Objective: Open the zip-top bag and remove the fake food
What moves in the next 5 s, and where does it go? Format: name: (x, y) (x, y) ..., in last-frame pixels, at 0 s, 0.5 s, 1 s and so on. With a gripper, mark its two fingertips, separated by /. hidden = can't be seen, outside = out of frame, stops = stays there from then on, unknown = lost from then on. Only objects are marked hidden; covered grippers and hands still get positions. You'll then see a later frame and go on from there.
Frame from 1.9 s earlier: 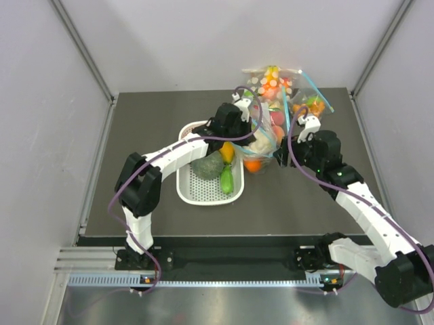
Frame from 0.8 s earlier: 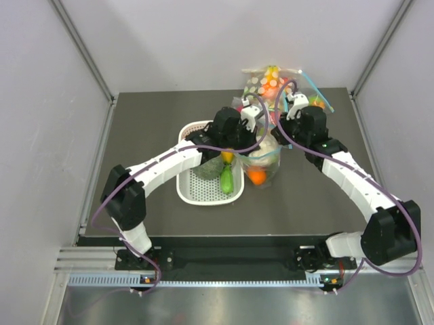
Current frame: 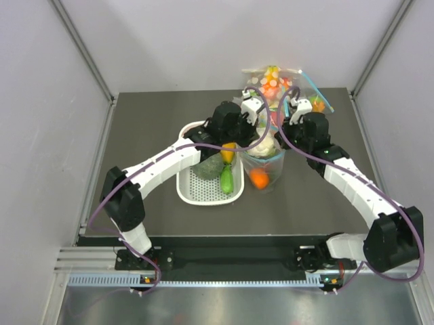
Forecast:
white fake cauliflower: (261, 143) (262, 138) (267, 143) (262, 132) (232, 112) (208, 144) (202, 166) (205, 178) (201, 183) stops
round green fake melon: (207, 164) (207, 164) (207, 164) (207, 164) (207, 164) (207, 164) (209, 161) (212, 156) stops
yellow-green fake papaya: (227, 151) (227, 151) (227, 151) (227, 151) (227, 151) (227, 151) (227, 147) (228, 141) (229, 137) (229, 137) hidden
robot's left gripper: (257, 135)/(257, 135) (258, 131)/(258, 132) (265, 139)/(265, 139) (260, 122)/(260, 122) (214, 98)/(214, 99) (194, 148)/(194, 149) (199, 170)/(200, 170) (199, 179)/(199, 179) (194, 186)/(196, 186) (184, 164)/(202, 169) (253, 130)/(267, 139)
robot's right gripper: (275, 135)/(275, 135) (278, 141)/(278, 141) stops

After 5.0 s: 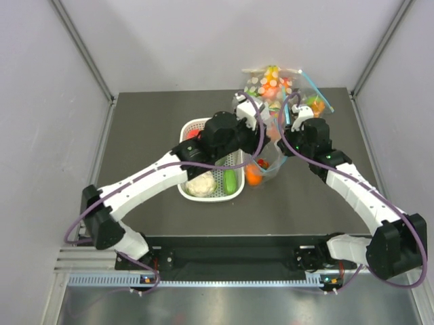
robot's left gripper: (256, 130)/(269, 138) (267, 138)/(278, 144) (256, 156)/(268, 164) (249, 168)/(263, 177) (247, 167)/(261, 176) (248, 164)/(263, 172) (248, 162)/(263, 170) (248, 160)/(263, 167) (255, 163)/(269, 169) (262, 168)/(262, 168) (265, 162)/(265, 162)
robot's right gripper: (278, 143)/(279, 143) (279, 144)/(279, 144) (282, 146)/(282, 146) (281, 149)/(282, 149) stops

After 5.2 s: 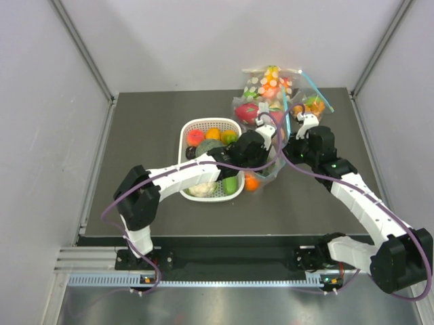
small red fake fruit sprig with leaves: (263, 167) (260, 156) (251, 149) (223, 157) (218, 170) (223, 181) stops
robot's left gripper: (266, 163)/(266, 163) (265, 148)/(265, 148) (243, 129)/(243, 129) (220, 137)/(220, 137) (218, 164)/(218, 164) (218, 168)/(229, 172) (216, 161)/(229, 166) (266, 141)/(278, 150) (271, 148)/(282, 155) (260, 162)/(271, 169) (255, 163)/(267, 170)

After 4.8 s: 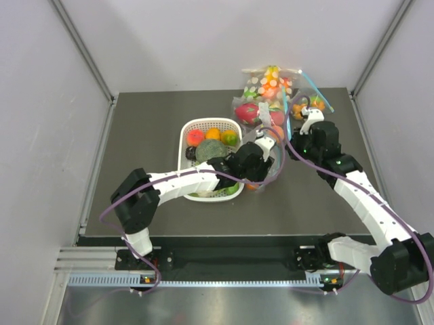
round fake orange: (252, 181) (252, 180) (253, 180) (253, 179) (264, 174) (267, 175) (268, 174) (269, 170) (269, 167) stops
robot's left gripper: (255, 168)/(266, 175) (257, 160)/(269, 167) (254, 160)/(266, 167) (252, 160)/(266, 168) (251, 141)/(267, 148) (260, 163)/(275, 170) (265, 167)/(280, 174) (264, 165)/(279, 172) (261, 163)/(277, 170) (257, 154)/(275, 162) (261, 153)/(278, 160)
robot's right gripper: (286, 146)/(287, 146) (286, 144)/(287, 144) (278, 157)/(282, 157) (275, 162)/(275, 162) (280, 140)/(280, 140) (281, 154)/(281, 154) (285, 155)/(285, 155) (288, 156)/(288, 156) (284, 159)/(284, 159) stops

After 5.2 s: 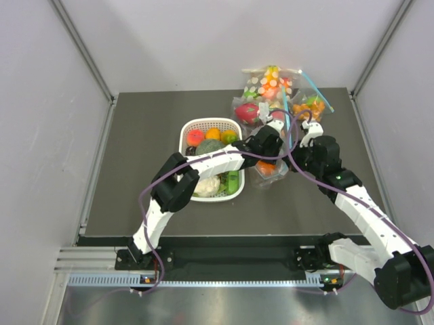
clear zip-top bag with blue seal: (268, 158) (267, 158) (265, 159) (264, 160) (264, 160) (264, 159) (263, 159) (264, 158) (260, 152) stops
round fake orange: (267, 165) (262, 170) (259, 174) (258, 177) (259, 172) (261, 160) (261, 161) (259, 161) (262, 153) (268, 147) (268, 148)
robot's left gripper: (267, 154)/(276, 157) (261, 157)/(275, 164) (256, 162)/(272, 170) (254, 169)/(270, 178) (255, 165)/(271, 173) (255, 149)/(271, 156) (259, 150)/(274, 158) (255, 152)/(271, 161) (256, 141)/(272, 148) (261, 135)/(278, 140) (263, 139)/(277, 141)
robot's right gripper: (283, 157)/(283, 157) (283, 157)/(283, 157) (282, 158)/(282, 158) (282, 158)/(282, 158) (282, 158)/(282, 158) (283, 157)/(283, 157) (283, 151)/(283, 151) (283, 142)/(283, 142) (281, 147)/(281, 147) stops

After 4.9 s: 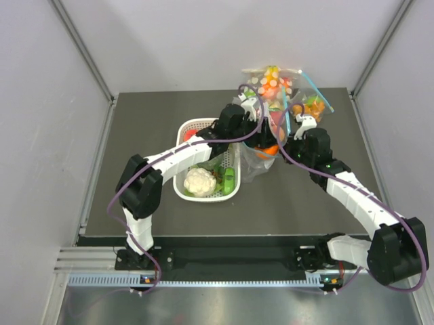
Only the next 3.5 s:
clear zip-top bag with blue seal: (258, 151) (260, 149) (264, 149) (264, 149) (268, 146) (290, 141) (291, 145) (291, 148)
round fake orange: (267, 148) (274, 145) (276, 134) (278, 125) (228, 119) (217, 169) (220, 176) (224, 181)
robot's left gripper: (262, 139)/(277, 142) (272, 136)/(283, 137) (275, 126)/(283, 125) (279, 117)/(283, 117) (221, 107)/(239, 109) (208, 160)/(226, 164) (216, 172)/(234, 176) (215, 162)/(238, 168)
robot's right gripper: (281, 150)/(281, 150) (282, 150)/(282, 150) (286, 150)/(286, 150) (286, 151)/(286, 151) (291, 150)/(291, 150) (313, 135)/(313, 135) (313, 137)/(314, 137) (302, 137)/(327, 137)

